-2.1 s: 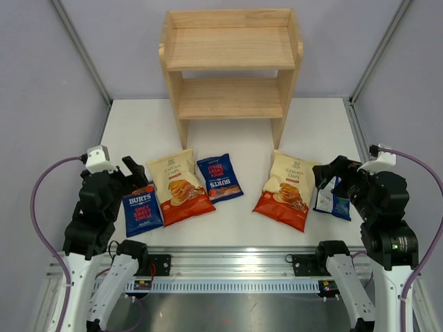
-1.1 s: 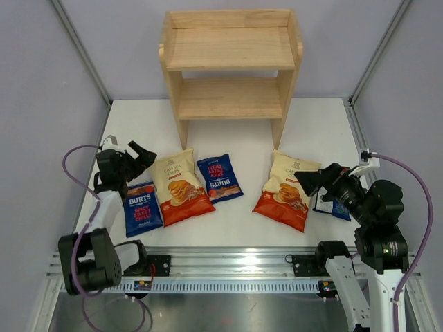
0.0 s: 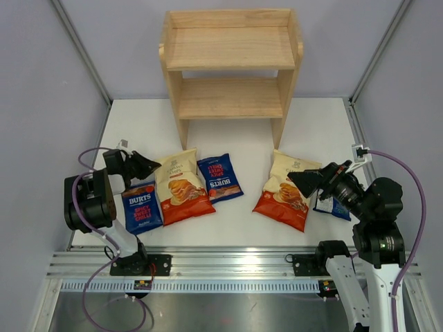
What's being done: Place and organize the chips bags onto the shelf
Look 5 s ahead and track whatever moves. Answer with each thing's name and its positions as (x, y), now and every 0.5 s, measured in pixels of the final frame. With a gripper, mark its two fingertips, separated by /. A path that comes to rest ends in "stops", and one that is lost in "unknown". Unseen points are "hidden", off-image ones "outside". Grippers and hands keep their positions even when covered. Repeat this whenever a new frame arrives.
cream and red cassava chips bag: (182, 187) (186, 176) (194, 163) (209, 150) (209, 150) (208, 154) (202, 144) (195, 127) (181, 118) (192, 118) (200, 123)
robot's left gripper: (159, 164)/(160, 164) (170, 146)/(170, 146) (179, 134)/(179, 134) (187, 120)/(187, 120) (183, 109)/(190, 111) (200, 149)/(205, 177) (200, 146)/(202, 151) (197, 129)/(197, 130) (182, 121)/(182, 121) (193, 122)/(192, 122) (196, 123)/(196, 123)
robot's right gripper: (290, 173)/(304, 171) (278, 159)/(286, 160) (235, 171)/(241, 160) (220, 173)/(226, 154) (219, 169)/(219, 164) (225, 177)/(225, 172) (234, 175)/(239, 156) (234, 162)/(235, 157) (242, 158)/(244, 154) (216, 164)/(214, 155) (213, 158)/(214, 154)

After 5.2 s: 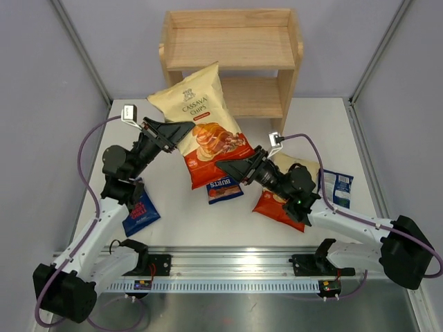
cream and red cassava chips bag: (203, 126) (218, 142) (218, 115) (209, 92) (201, 86) stops
robot's left gripper: (193, 124)/(193, 122) (142, 122)/(148, 116) (126, 148)/(148, 143) (125, 161)/(149, 157) (125, 161)/(149, 158) (125, 161)/(150, 158) (131, 162)/(154, 159) (195, 170)/(212, 174) (246, 182)/(264, 187) (263, 182)/(282, 186) (275, 187)/(277, 187)
robot's right gripper: (217, 162)/(219, 159) (229, 174)/(232, 175) (230, 135)/(233, 140) (208, 110)/(212, 116) (199, 103)/(203, 109) (197, 100)/(207, 114) (209, 114)/(225, 129) (249, 130)/(271, 136) (297, 178)/(318, 174) (299, 196)/(316, 187) (299, 202)/(314, 190)

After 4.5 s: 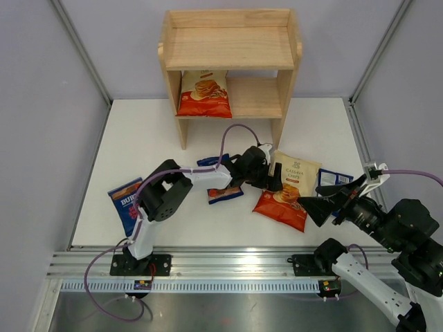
cream and red cassava chips bag: (288, 190) (284, 190) (274, 173) (244, 135) (220, 113) (212, 111) (217, 114) (230, 126) (243, 123) (255, 105) (257, 86)
robot's left gripper: (263, 182)/(282, 187) (274, 188)/(276, 188) (269, 174)/(269, 174) (235, 145)/(235, 145) (204, 132)/(204, 132) (202, 137)/(202, 137) (203, 137)/(203, 137) (183, 149)/(194, 144) (147, 162)/(170, 159) (141, 173)/(166, 175) (143, 174)/(168, 178)
robot's right gripper: (298, 197)/(316, 187) (299, 202)/(314, 190) (296, 194)/(313, 189) (269, 191)/(279, 185) (242, 171)/(243, 164) (239, 162)/(234, 150) (240, 150)/(240, 147) (248, 158)/(249, 158) (252, 153)/(253, 155) (262, 126)/(262, 130) (258, 99)/(259, 104)

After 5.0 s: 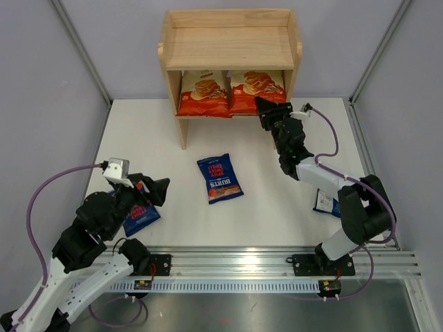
blue Burts chips bag: (220, 178) (220, 178) (220, 178) (220, 178) (220, 178) (220, 178) (220, 178) (213, 181) (215, 160) (219, 160) (222, 159)
robot's left gripper: (143, 174)/(168, 179) (144, 175)/(169, 180) (144, 175)/(169, 180) (154, 175)/(179, 178) (182, 177)/(204, 174) (193, 180)/(209, 174) (208, 172)/(211, 171) (205, 170)/(205, 170) (205, 151)/(205, 151) (208, 148)/(208, 148) (208, 152)/(208, 152)
robot's right gripper: (258, 99)/(259, 103) (256, 97)/(257, 102) (256, 101)/(260, 113) (256, 103)/(264, 122) (269, 119)/(283, 131) (272, 165)/(285, 162) (268, 174)/(281, 171) (251, 194)/(260, 199) (231, 199)/(239, 196) (229, 183)/(235, 173) (221, 186)/(223, 177)

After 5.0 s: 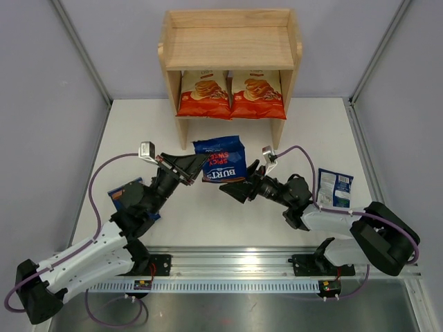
blue Burts chips bag: (221, 159) (215, 155) (215, 151) (217, 146) (237, 97) (252, 50) (260, 36) (268, 36) (270, 38) stops
robot's left gripper: (208, 152)/(208, 152) (200, 152)/(200, 152) (195, 150)/(195, 150) (193, 146)/(194, 145) (153, 147)/(165, 141) (127, 158)/(156, 156) (129, 174)/(158, 176) (134, 177)/(161, 180) (133, 177)/(160, 180) (132, 177)/(160, 179) (139, 175)/(167, 177)
robot's right gripper: (221, 186)/(223, 177) (222, 175)/(223, 170) (225, 171)/(225, 169) (229, 172)/(230, 170) (237, 137)/(238, 136) (250, 69)/(251, 71) (260, 45)/(260, 49) (268, 50)/(267, 54) (271, 40)/(270, 61) (272, 38)/(272, 66) (274, 54)/(281, 78)

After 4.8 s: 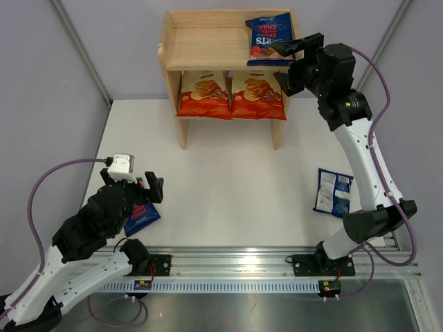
blue chips bag with white labels: (334, 194) (334, 194) (334, 194) (334, 194) (332, 192) (328, 188) (313, 180) (277, 171) (242, 170) (219, 169) (227, 168)
robot's left gripper: (134, 176)/(162, 178) (150, 175)/(176, 179) (158, 183)/(183, 190) (165, 186)/(189, 194) (169, 187)/(192, 197) (169, 187)/(192, 197) (181, 183)/(203, 190) (216, 170)/(231, 179) (222, 164)/(238, 173) (220, 166)/(221, 167) (222, 158)/(223, 160)
robot's right gripper: (273, 45)/(276, 73) (279, 112)/(300, 120) (331, 166)/(348, 185) (347, 171)/(361, 191) (341, 179)/(349, 191) (341, 182)/(341, 182) (328, 168)/(328, 168) (283, 154)/(283, 154) (249, 152)/(249, 152) (234, 147)/(238, 155) (239, 149)/(253, 159)

